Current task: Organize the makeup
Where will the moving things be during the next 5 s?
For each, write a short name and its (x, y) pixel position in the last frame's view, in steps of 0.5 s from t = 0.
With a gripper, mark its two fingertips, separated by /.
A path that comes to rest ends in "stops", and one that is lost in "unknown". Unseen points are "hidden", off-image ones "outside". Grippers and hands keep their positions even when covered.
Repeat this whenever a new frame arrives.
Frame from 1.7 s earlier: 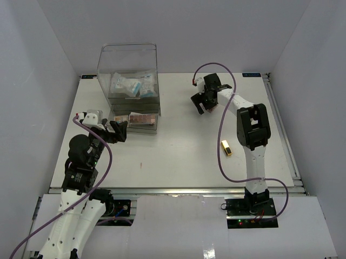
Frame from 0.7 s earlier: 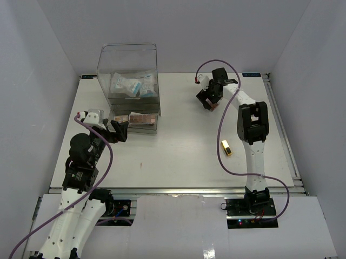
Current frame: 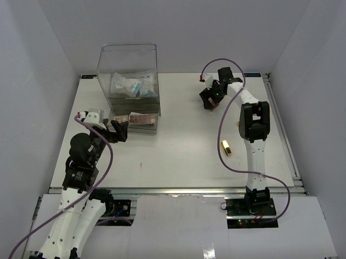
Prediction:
square brown eyeshadow palette: (212, 104) (185, 111) (158, 117) (144, 120) stops
pink blush palette: hidden hidden hidden (222, 92) hidden hidden (222, 92) (222, 92) (222, 96) (221, 103) (212, 122)
robot's left gripper: (108, 118)/(127, 121) (108, 118)/(127, 121) (91, 121)/(112, 120) (89, 121)/(110, 119) (105, 117)/(125, 120) (139, 120)/(152, 126) (133, 120)/(148, 127) (131, 120)/(146, 126) (130, 120)/(145, 126) (137, 122)/(150, 130) (160, 130)/(169, 136)
robot's right gripper: (205, 108)/(213, 100) (196, 123)/(202, 113) (149, 132)/(150, 117) (138, 121)/(142, 105) (151, 128)/(155, 111) (215, 97)/(229, 94) (216, 83)/(231, 86) (215, 89)/(230, 93) (220, 90)/(228, 93) (217, 100)/(225, 102) (211, 117)/(218, 114)

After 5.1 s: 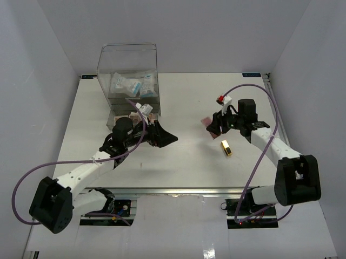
pink blush palette: (210, 127) (201, 135) (194, 142) (188, 144) (162, 132) (135, 121) (126, 118) (126, 121) stops
robot's left gripper: (168, 134)/(177, 137) (180, 136)/(189, 137) (186, 139)/(188, 139) (187, 140)/(187, 140) (144, 119)/(144, 119) (116, 115)/(116, 115) (115, 113)/(119, 108) (105, 107)/(115, 99) (105, 116)/(116, 110) (120, 125)/(120, 125) (132, 137)/(132, 137)
robot's right gripper: (206, 128)/(212, 123) (191, 142)/(194, 134) (190, 144)/(192, 136) (189, 146)/(194, 131) (199, 141)/(206, 124) (201, 142)/(207, 125) (202, 142)/(208, 125) (203, 143)/(209, 126) (209, 139)/(218, 126) (211, 144)/(220, 131) (213, 141)/(222, 127)

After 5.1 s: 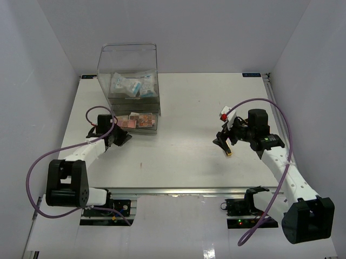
square brown eyeshadow palette: (145, 120) (144, 117) (146, 111) (148, 105) (148, 105) (149, 102) (150, 100) stops
pink blush palette: (126, 124) (125, 119) (127, 112) (129, 107) (129, 107) (130, 105) (130, 102) (130, 102) (130, 102) (129, 100) (129, 98)
clear makeup organizer: (130, 82) (131, 80) (133, 77) stops
clear organizer drawer: (134, 121) (133, 118) (135, 112) (137, 106) (137, 106) (137, 103) (138, 101) (138, 100) (138, 100) (137, 98) (137, 97)
robot's left gripper: (131, 136)/(131, 136) (128, 133)/(130, 129) (134, 123)/(134, 123) (140, 115)/(140, 115) (141, 114)/(141, 114) (143, 116)/(143, 115) (143, 110)/(146, 103) (142, 108)/(144, 103) (142, 115)/(142, 115) (143, 109)/(143, 108) (142, 107)/(144, 104)

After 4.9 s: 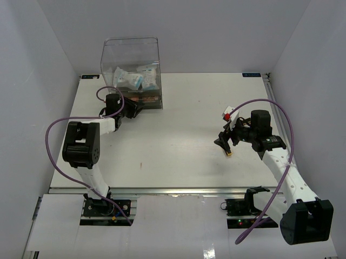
robot's left gripper: (142, 108)/(143, 104) (142, 107)/(144, 101) (141, 103)/(143, 97) (137, 106)/(138, 106) (134, 103)/(134, 103) (134, 109)/(136, 101) (134, 110)/(138, 99) (137, 107)/(137, 106) stops

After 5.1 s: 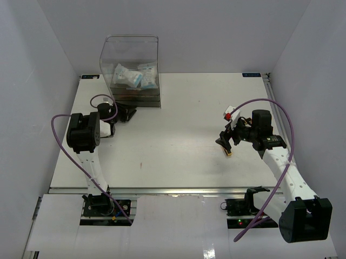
black and gold lipstick: (227, 148) (227, 148) (227, 148) (227, 148) (227, 148) (227, 148) (227, 148) (227, 148) (223, 145) (179, 123) hidden
clear organizer drawer: (137, 98) (137, 98) (137, 98) (137, 98) (137, 105) (137, 109) stops
robot's left gripper: (135, 110)/(136, 106) (136, 109)/(136, 104) (136, 103)/(136, 100) (136, 102)/(136, 101) (136, 110)/(136, 109) (136, 119)/(137, 116) (128, 117)/(132, 109) (115, 106)/(126, 103) (111, 115)/(125, 115) (109, 115)/(124, 115) (101, 115)/(117, 114)
robot's right gripper: (216, 140)/(225, 127) (216, 140)/(225, 127) (216, 141)/(225, 127) (216, 140)/(225, 127) (216, 140)/(226, 127) (216, 140)/(226, 127) (218, 143)/(227, 131) (222, 153)/(234, 143) (226, 151)/(229, 148) (193, 133)/(194, 129) (142, 107)/(143, 102)

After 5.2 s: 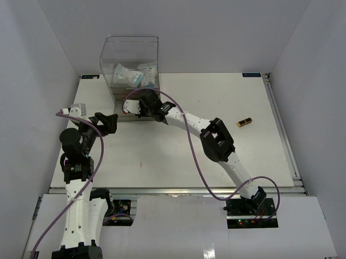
robot's right gripper: (147, 109)/(148, 104) (153, 116)/(155, 100) (207, 134)/(206, 117) (247, 134)/(242, 118) (246, 122)/(240, 110) (245, 126)/(241, 115) (245, 128)/(242, 119) (237, 124)/(237, 120) (148, 115)/(148, 110) (140, 108)/(141, 104) (147, 111)/(149, 102)

